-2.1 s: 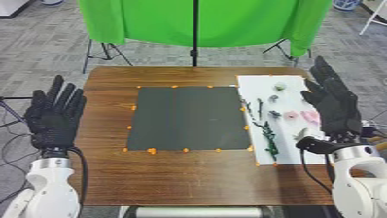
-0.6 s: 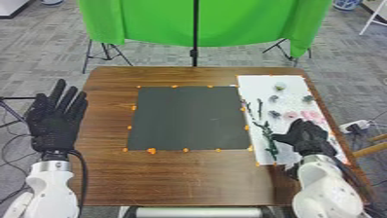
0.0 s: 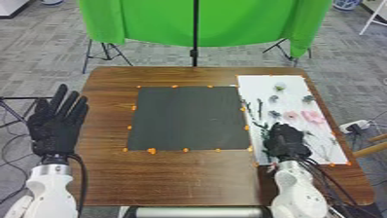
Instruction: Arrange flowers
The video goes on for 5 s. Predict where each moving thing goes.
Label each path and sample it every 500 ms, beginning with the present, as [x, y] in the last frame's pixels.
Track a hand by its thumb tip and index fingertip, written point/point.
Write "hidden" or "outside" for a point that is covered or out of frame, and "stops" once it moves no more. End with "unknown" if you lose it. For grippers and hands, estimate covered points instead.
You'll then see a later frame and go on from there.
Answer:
leafy green sprig: [268, 140] [260, 139] [226, 126] [190, 125] [163, 132] [153, 134] [151, 133] stops
left robot hand: [43, 100]/[64, 85] [36, 103]/[58, 89] [33, 107]/[57, 93] [46, 104]/[69, 90] [66, 92]/[87, 80] [67, 90]/[88, 78] [56, 98]/[77, 85] [45, 105]/[67, 91] [41, 108]/[63, 93] [40, 109]/[62, 94] [38, 111]/[60, 95]
right robot hand: [265, 143]/[272, 128] [257, 139]/[264, 127] [223, 123]/[230, 112] [185, 122]/[193, 110] [158, 132]/[165, 119] [149, 141]/[156, 127] [148, 151]/[155, 135] [147, 161]/[154, 143] [177, 149]/[187, 132] [216, 132]/[229, 118] [254, 114]/[271, 103]

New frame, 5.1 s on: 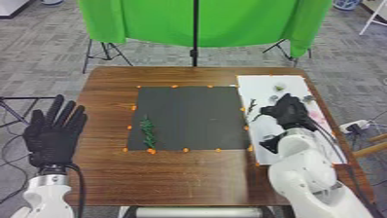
thin branched sprig with buds: [316, 144] [316, 144] [316, 144] [316, 143] [315, 142] [315, 141] [306, 130] [261, 114] [207, 116] [191, 127] [175, 138]
left robot hand: [38, 111]/[60, 96] [29, 114]/[52, 100] [29, 115]/[53, 100] [30, 115]/[54, 101] [32, 116]/[55, 101] [33, 116]/[57, 101] [35, 116]/[58, 101] [38, 115]/[61, 101] [48, 112]/[69, 99] [58, 109]/[78, 96] [68, 105]/[88, 94]
right robot hand: [261, 110]/[279, 101] [319, 126]/[336, 116] [319, 137]/[332, 125] [318, 139]/[329, 127] [315, 136]/[328, 125] [313, 141]/[325, 131] [304, 134]/[315, 125] [261, 118]/[270, 109] [209, 119]/[216, 109] [194, 129]/[200, 118] [178, 139]/[184, 127]

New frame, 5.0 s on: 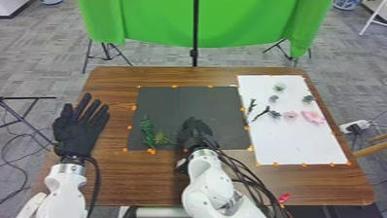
left robot hand: [68, 105]/[88, 94] [58, 109]/[79, 97] [53, 112]/[74, 99] [57, 111]/[78, 99] [57, 112]/[78, 99] [55, 114]/[75, 101] [53, 116]/[74, 102] [54, 116]/[74, 103] [56, 116]/[76, 104] stops
right robot hand: [178, 139]/[184, 127] [184, 138]/[192, 123] [192, 141]/[199, 124] [187, 147]/[194, 128] [188, 146]/[198, 127] [207, 136]/[221, 119] [232, 123]/[249, 107] [244, 117]/[260, 103] [247, 116]/[260, 104] [249, 115]/[260, 103] [243, 115]/[255, 101]

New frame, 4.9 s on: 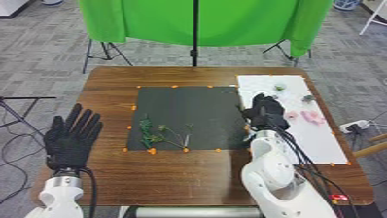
dark forked branch: [248, 115] [250, 113] [250, 112] [252, 111] hidden hidden [254, 108] [241, 115] [225, 125] [215, 132] [211, 133]
right robot hand: [243, 113]/[255, 100] [241, 122]/[256, 106] [244, 118]/[252, 100] [241, 116]/[252, 98] [234, 114]/[251, 100] [239, 110]/[247, 96] [246, 114]/[251, 99] [237, 121]/[242, 106] [223, 129]/[230, 113] [213, 141]/[222, 121] [223, 134]/[234, 115]

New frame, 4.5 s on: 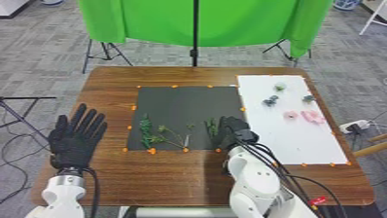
dark forked branch: [215, 132] [211, 133] [207, 134] stops
small blue-grey flower: [269, 103] [269, 103] [269, 103] [269, 103] [269, 103] [269, 103] [269, 104] [268, 105] [268, 107] [267, 108] [263, 112]
right robot hand: [213, 141]/[222, 121] [223, 134]/[234, 115] [234, 126]/[246, 110] [252, 120]/[262, 103] [276, 113]/[281, 97] [269, 110]/[267, 95] [268, 110]/[268, 97] [265, 112]/[266, 99] [266, 110]/[267, 97] [266, 111]/[265, 100] [263, 115]/[263, 105]

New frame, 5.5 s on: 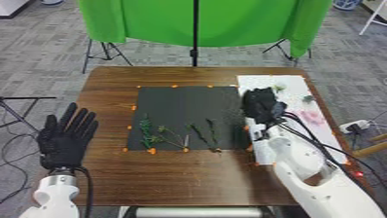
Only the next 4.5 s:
small round pink flower: [291, 115] [291, 115] [291, 115] [291, 115] [291, 115] [291, 115] [291, 115] [291, 115] [292, 117] [279, 115]
left robot hand: [51, 116]/[74, 104] [51, 120]/[74, 108] [64, 116]/[86, 107] [64, 115]/[83, 105] [64, 113]/[81, 103] [61, 116]/[78, 106] [55, 120]/[73, 109] [56, 122]/[75, 110] [62, 122]/[80, 111] [58, 122]/[78, 110]
right robot hand: [244, 111]/[244, 101] [169, 113]/[166, 102] [134, 123]/[128, 112] [134, 127]/[129, 116] [134, 132]/[130, 120] [154, 127]/[150, 112] [236, 114]/[233, 98] [289, 112]/[287, 98] [291, 120]/[291, 108] [278, 120]/[279, 109]

